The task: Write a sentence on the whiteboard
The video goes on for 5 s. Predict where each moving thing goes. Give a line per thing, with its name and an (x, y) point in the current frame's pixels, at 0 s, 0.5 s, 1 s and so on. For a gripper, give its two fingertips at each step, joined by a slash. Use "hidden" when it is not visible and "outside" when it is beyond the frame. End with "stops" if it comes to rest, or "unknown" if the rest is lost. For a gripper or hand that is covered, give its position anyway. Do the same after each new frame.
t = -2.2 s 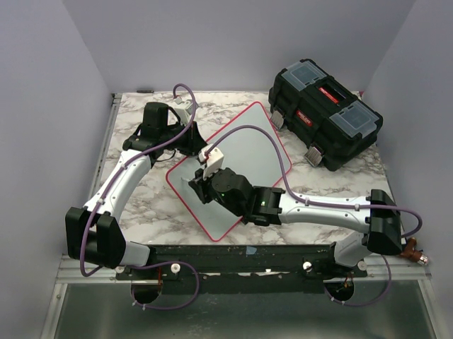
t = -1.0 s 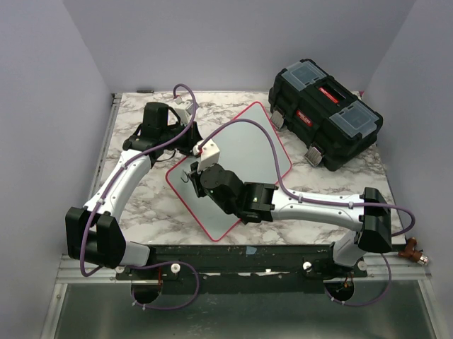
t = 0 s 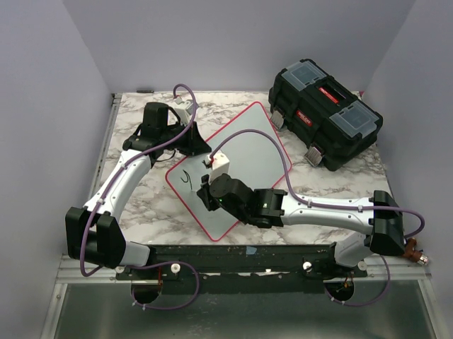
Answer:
white marker pen: (200, 194) (191, 191) (199, 183) (202, 175) (201, 174) (199, 175) (202, 183) (205, 182) (204, 176) (201, 174) (207, 178)
robot's right gripper: (200, 191)/(201, 190) (191, 189)/(193, 188) (196, 182)/(198, 181) (203, 172)/(205, 171) (200, 172)/(202, 171) (199, 174)/(201, 173) (202, 182)/(204, 181) (208, 181)/(210, 181) (204, 174)/(206, 173) (201, 172)/(203, 171) (207, 176)/(209, 175)

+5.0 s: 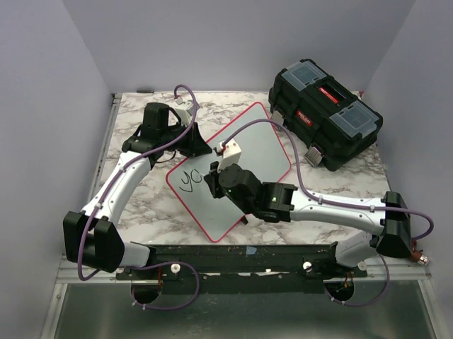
white marker pen: (207, 178) (207, 172) (208, 170) (212, 172) (215, 175) (215, 169) (213, 163) (215, 166) (220, 171) (229, 168) (233, 151)
robot's right gripper: (206, 176)/(208, 175) (211, 170)/(212, 170) (206, 165)/(208, 165) (212, 173)/(214, 173) (217, 176)/(219, 175) (216, 164)/(218, 164) (212, 159)/(214, 158) (215, 164)/(217, 164) (218, 169)/(220, 169) (227, 169)/(229, 168) (241, 146)/(243, 145)

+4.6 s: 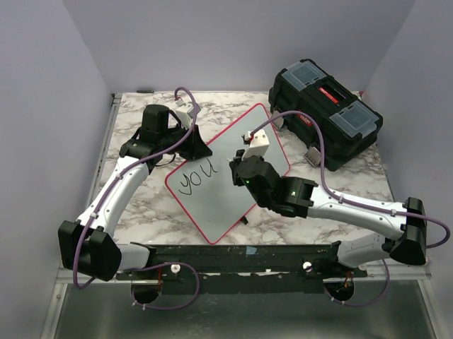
white marker pen: (231, 165) (234, 148) (223, 149) (224, 151) (226, 155) (230, 152) (228, 157) (231, 162) (233, 165) (231, 163) (229, 160)
robot's right gripper: (232, 162)/(234, 162) (235, 145)/(236, 145) (224, 147)/(225, 146) (224, 148)/(225, 147) (229, 150)/(230, 149) (229, 151)/(230, 151) (227, 155)/(228, 154) (228, 157)/(230, 156) (233, 163)/(235, 163) (232, 162)/(233, 161) (230, 158)/(231, 157)

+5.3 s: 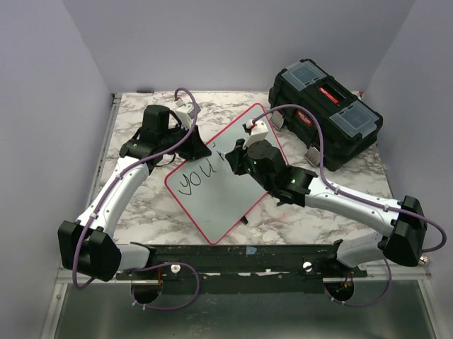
white marker pen: (228, 156) (230, 151) (235, 150) (236, 152) (234, 152) (235, 150) (235, 149) (233, 149) (232, 151) (234, 156) (238, 156)
robot's right gripper: (229, 154)/(230, 154) (229, 148)/(231, 148) (238, 148)/(240, 148) (235, 151)/(237, 151) (234, 151)/(236, 151) (237, 148)/(239, 148) (236, 148)/(238, 148) (233, 147)/(234, 147) (231, 151)/(233, 151) (234, 156)/(235, 156) (241, 157)/(242, 157)

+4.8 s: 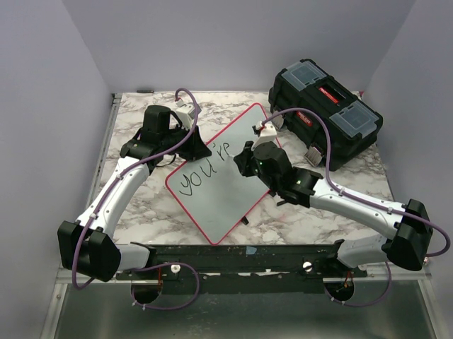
white marker pen: (236, 159) (244, 150) (255, 138) (257, 150) (255, 159) (253, 167) (252, 174) (250, 183) (232, 205) stops
robot's right gripper: (237, 157)/(238, 157) (243, 145)/(245, 145) (259, 135)/(261, 134) (257, 150)/(259, 150) (254, 158)/(256, 158) (253, 165)/(255, 164) (254, 172)/(255, 171) (250, 180)/(251, 179) (232, 201)/(234, 200) (228, 205)/(229, 204) (229, 205)/(230, 204)

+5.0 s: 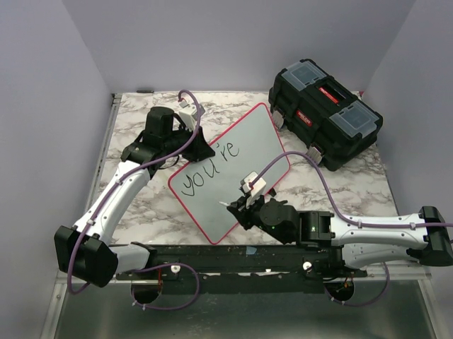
white marker pen: (230, 208) (230, 207) (221, 213) (210, 208) (205, 204) (202, 208) (205, 213) (213, 214) (214, 205) (220, 204) (222, 203)
robot's right gripper: (229, 205)/(230, 204) (229, 205)/(230, 203) (219, 210)/(221, 209) (209, 205)/(211, 204) (205, 201)/(206, 199) (202, 204)/(203, 203) (204, 210)/(206, 209) (214, 212)/(215, 210) (212, 202)/(213, 200) (220, 201)/(221, 200) (222, 201)/(223, 200)

